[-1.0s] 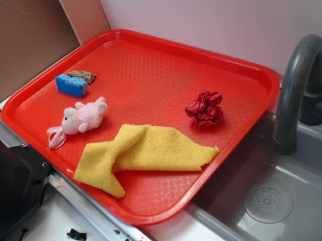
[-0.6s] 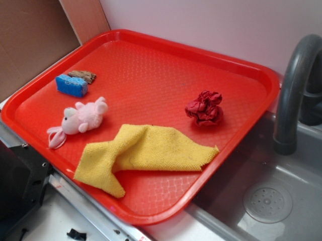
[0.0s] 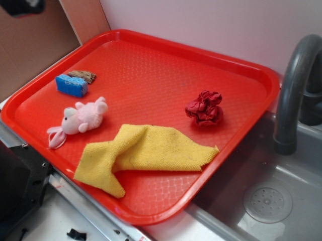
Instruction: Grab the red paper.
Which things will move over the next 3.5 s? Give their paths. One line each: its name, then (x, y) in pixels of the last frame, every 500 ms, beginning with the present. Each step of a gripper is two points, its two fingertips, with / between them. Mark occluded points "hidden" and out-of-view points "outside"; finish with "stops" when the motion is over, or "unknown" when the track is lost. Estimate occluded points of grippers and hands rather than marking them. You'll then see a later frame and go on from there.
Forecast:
crumpled red paper: (205, 108) (205, 108) (205, 108) (206, 109) (214, 114) (214, 114) (183, 78) (109, 20)
robot's right gripper: outside/(40, 12) (88, 60)/(131, 33) (144, 83)/(184, 57) (179, 95)/(219, 73) (199, 117)/(242, 102) (201, 123)/(241, 111) (190, 104)/(220, 95) (106, 19)/(135, 12)

